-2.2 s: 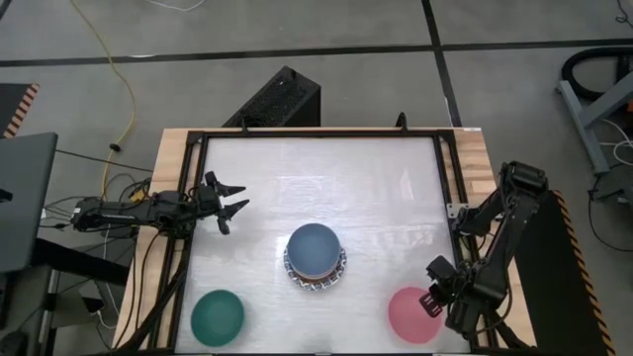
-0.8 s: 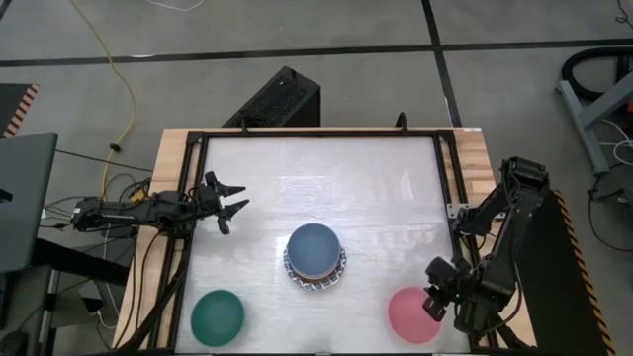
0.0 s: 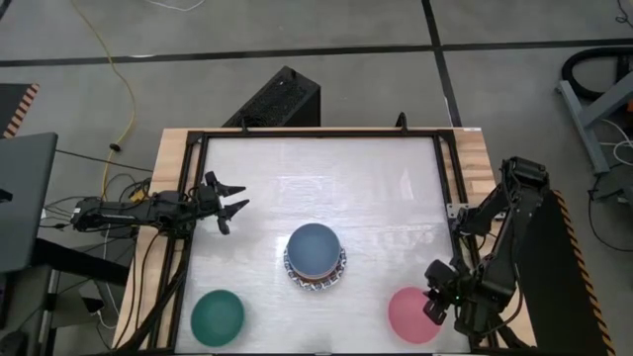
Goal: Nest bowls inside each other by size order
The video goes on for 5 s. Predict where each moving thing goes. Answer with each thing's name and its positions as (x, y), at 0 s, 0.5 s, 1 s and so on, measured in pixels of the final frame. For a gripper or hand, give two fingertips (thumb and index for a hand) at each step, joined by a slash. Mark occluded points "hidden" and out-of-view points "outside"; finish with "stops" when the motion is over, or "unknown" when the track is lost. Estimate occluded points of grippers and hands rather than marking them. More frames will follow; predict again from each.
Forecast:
pink bowl: (414, 314) (416, 314) (408, 310) (400, 305) (391, 302) (376, 309) (361, 312) (340, 302) (332, 262) (329, 239) (331, 242)
robot's right gripper: (425, 295)/(430, 286) (433, 303)/(438, 294) (430, 298)/(432, 295) (419, 288)/(419, 288) (400, 279)/(400, 279) (382, 292)/(383, 291) (367, 293)/(367, 292) (347, 276)/(348, 275) (339, 236)/(340, 236) (333, 216)/(333, 215) (328, 220)/(328, 219)

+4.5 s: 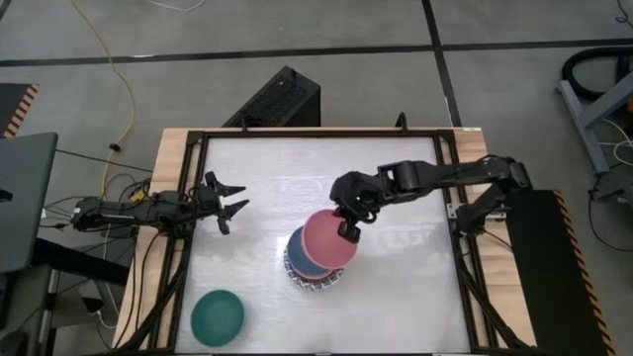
pink bowl: (329, 239) (331, 242) (322, 240) (314, 242) (314, 245) (313, 241) (314, 241) (317, 245) stops
robot's right gripper: (333, 216)/(333, 215) (328, 220)/(328, 219) (318, 215)/(318, 214) (308, 218)/(307, 217) (313, 220)/(313, 219) (313, 219)/(313, 218) (316, 218)/(316, 218) (318, 220)/(318, 219) (319, 223)/(319, 222) stops

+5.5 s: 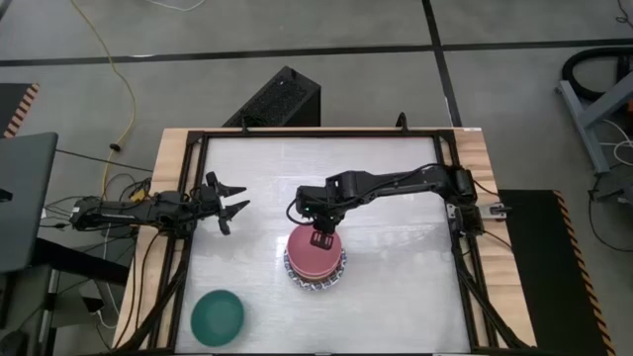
robot's right gripper: (319, 229)/(320, 222) (322, 223)/(325, 214) (284, 238)/(285, 227) (280, 299)/(274, 285) (264, 338)/(256, 327) (254, 341)/(246, 332) (245, 346)/(238, 337) (239, 344)/(232, 335) (242, 338)/(235, 330) (245, 336)/(237, 328) (246, 331)/(239, 323)

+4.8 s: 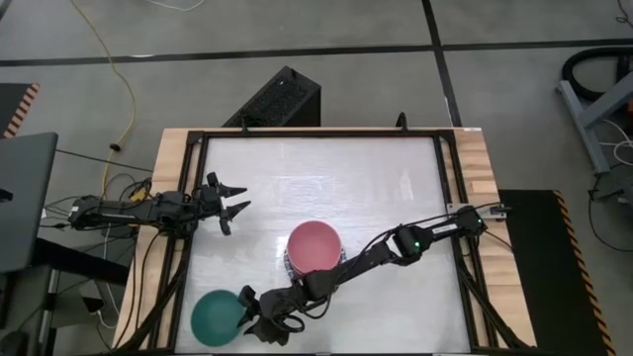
green bowl: (218, 317) (218, 317) (218, 315) (223, 305) (229, 300) (233, 310) (237, 323) (260, 327) (299, 323) (345, 314) (367, 298)
robot's right gripper: (246, 332)/(239, 325) (247, 329)/(241, 322) (249, 324)/(243, 318) (247, 318)/(245, 316) (248, 318)/(248, 317) (251, 331)/(251, 331) (255, 341)/(254, 341) outside (305, 353)/(305, 353) (343, 346)/(343, 345) (365, 325)/(365, 324)

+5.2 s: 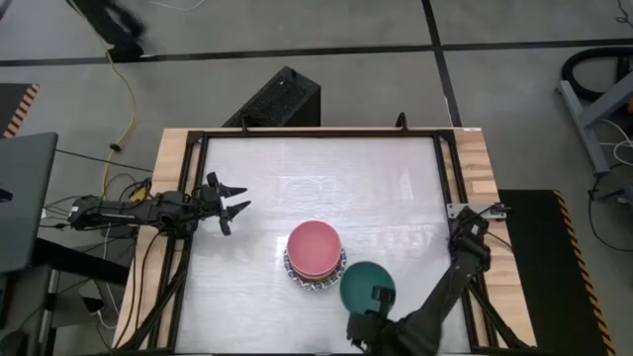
green bowl: (368, 290) (358, 258) (348, 241) (334, 238) (325, 242) (318, 239) (318, 240) (335, 234) (328, 233) (320, 231) (313, 229)
robot's right gripper: (362, 317)/(362, 317) (353, 288)/(354, 288) (345, 270)/(345, 270) (337, 269)/(336, 269) (331, 274)/(331, 273) (325, 271)/(325, 270) (327, 270)/(327, 270) (341, 268)/(341, 268) (343, 333)/(343, 333) (348, 290)/(348, 289) (321, 258)/(321, 258)

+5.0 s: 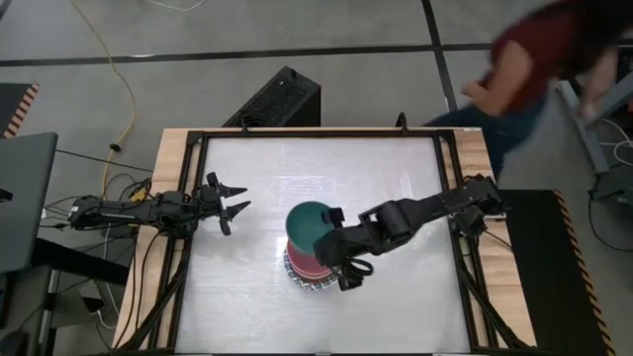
green bowl: (313, 229) (316, 238) (315, 245) stops
hand on the left: (469, 84)/(463, 91) (387, 87)/(389, 94) (245, 36)/(247, 44) (187, 30)/(193, 35) (118, 16)/(126, 18) outside outside outside outside outside outside
robot's left gripper: (247, 190)/(251, 201) (247, 190)/(251, 201) (247, 190)/(251, 201) (247, 190)/(251, 201) (247, 190)/(251, 201) (247, 190)/(251, 201) (247, 190)/(251, 201) (247, 190)/(251, 201) (248, 193)/(251, 203) (251, 204)/(251, 215) (251, 204)/(251, 215)
robot's right gripper: (321, 258)/(321, 258) (324, 267)/(323, 267) (322, 270)/(322, 269) (321, 272)/(320, 266) (320, 275)/(319, 270) (320, 276)/(319, 269) (324, 285)/(322, 270) (335, 312)/(332, 296) (329, 354)/(317, 341) (370, 261)/(359, 246) (413, 221)/(407, 207)

